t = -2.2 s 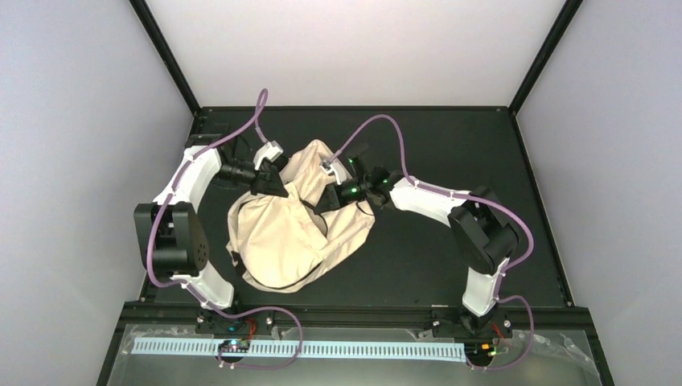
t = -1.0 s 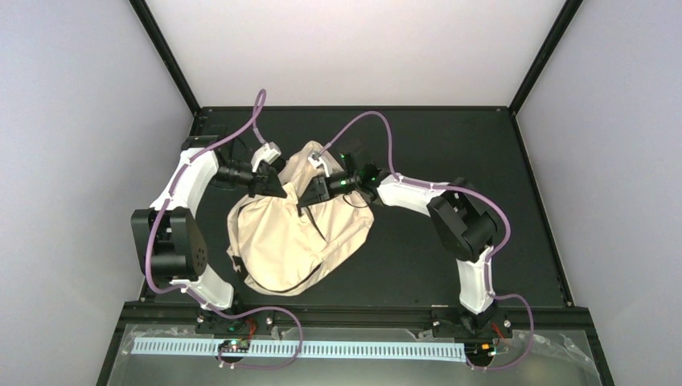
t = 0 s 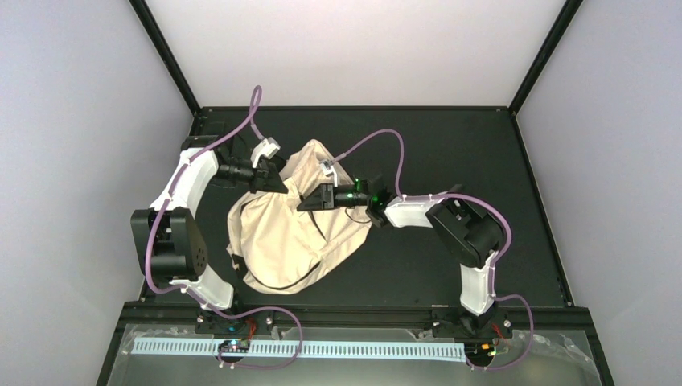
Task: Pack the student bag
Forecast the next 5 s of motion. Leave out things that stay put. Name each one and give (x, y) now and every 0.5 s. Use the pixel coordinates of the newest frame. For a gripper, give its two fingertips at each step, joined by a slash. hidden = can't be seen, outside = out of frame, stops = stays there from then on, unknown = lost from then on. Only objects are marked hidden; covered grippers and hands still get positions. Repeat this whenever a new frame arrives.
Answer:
cream fabric backpack: (297, 221) (297, 221) (297, 221) (297, 221) (297, 221) (295, 218) (290, 222) (290, 223) (296, 227) (309, 231) (311, 228)
robot's left gripper: (289, 180)/(289, 180) (289, 181)/(289, 181) (289, 181)/(289, 181) (289, 182)/(289, 182) (289, 182)/(289, 182) (288, 173)/(288, 174) (287, 178)/(287, 179) (295, 189)/(295, 190) (312, 199)/(312, 199) (324, 201)/(324, 201) (330, 176)/(328, 194)
robot's right gripper: (296, 197)/(299, 198) (301, 195)/(305, 193) (295, 194)/(299, 192) (295, 193)/(297, 193) (295, 196)/(295, 196) (301, 199)/(301, 199) (322, 229)/(322, 229) (323, 207)/(325, 202) (340, 186)/(350, 157) (332, 208)/(336, 175) (333, 202)/(333, 202)

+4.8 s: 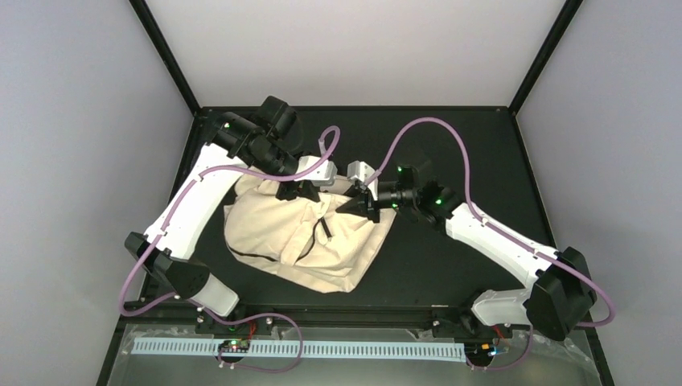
cream fabric backpack: (307, 226) (318, 231) (327, 234) (327, 230) (326, 226) (329, 223) (333, 220) (337, 215) stops
robot's left gripper: (328, 194)/(328, 195) (323, 138)/(329, 171) (332, 173)/(340, 198) (325, 166)/(331, 182) (312, 151)/(322, 178) (303, 196)/(309, 229) (302, 198)/(311, 229) (296, 202)/(296, 202) (301, 221)/(303, 231) (300, 144)/(300, 190) (334, 163)/(329, 192)
robot's right gripper: (331, 204)/(332, 198) (337, 199)/(337, 199) (337, 194)/(337, 194) (338, 193)/(338, 193) (334, 189)/(334, 189) (337, 189)/(337, 189) (337, 188)/(337, 188) (345, 181)/(345, 181) (347, 181)/(347, 181) (343, 184)/(343, 184) (340, 186)/(340, 186)

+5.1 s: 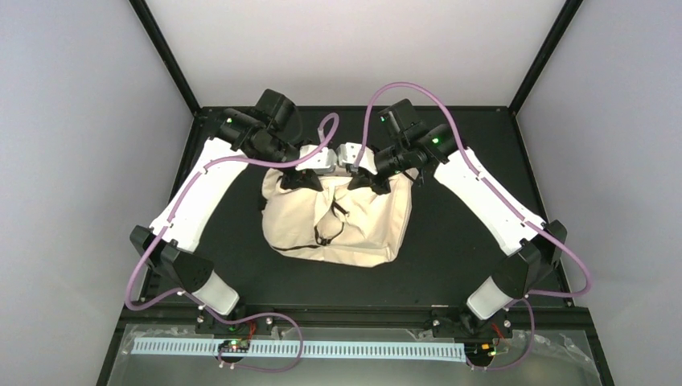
cream fabric backpack: (336, 212) (333, 213) (324, 217) (321, 218) (321, 219) (319, 219) (317, 220) (317, 221) (311, 215) (302, 205) (297, 202)
robot's left gripper: (331, 179)/(329, 186) (328, 190)/(327, 197) (323, 193)/(323, 194) (323, 195)/(323, 196) (323, 195)/(323, 196) (323, 194)/(323, 195) (320, 196)/(320, 197) (320, 197)/(320, 198) (318, 191)/(318, 192) (308, 177)/(308, 178) (300, 160)/(300, 161)
robot's right gripper: (340, 184)/(340, 184) (339, 182)/(339, 182) (357, 162)/(367, 143) (340, 198)/(343, 193) (329, 205)/(331, 200) (325, 203)/(325, 203) (327, 209)/(327, 209) (323, 204)/(324, 202) (323, 213)/(323, 213) (329, 232)/(329, 232) (335, 235)/(335, 235)

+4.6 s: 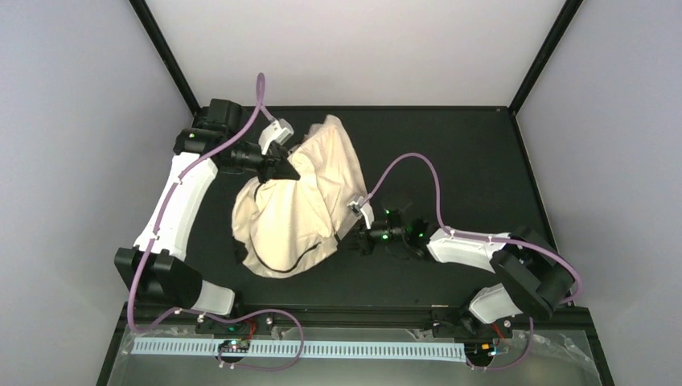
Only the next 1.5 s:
cream fabric backpack: (299, 203) (299, 205) (307, 218) (311, 215)
robot's left gripper: (300, 164)/(300, 164) (298, 158)/(299, 158) (294, 173)/(298, 177) (231, 119)/(257, 128)
robot's right gripper: (334, 239)/(334, 239) (340, 228)/(340, 228) (347, 234)/(352, 229) (430, 144)/(459, 151)

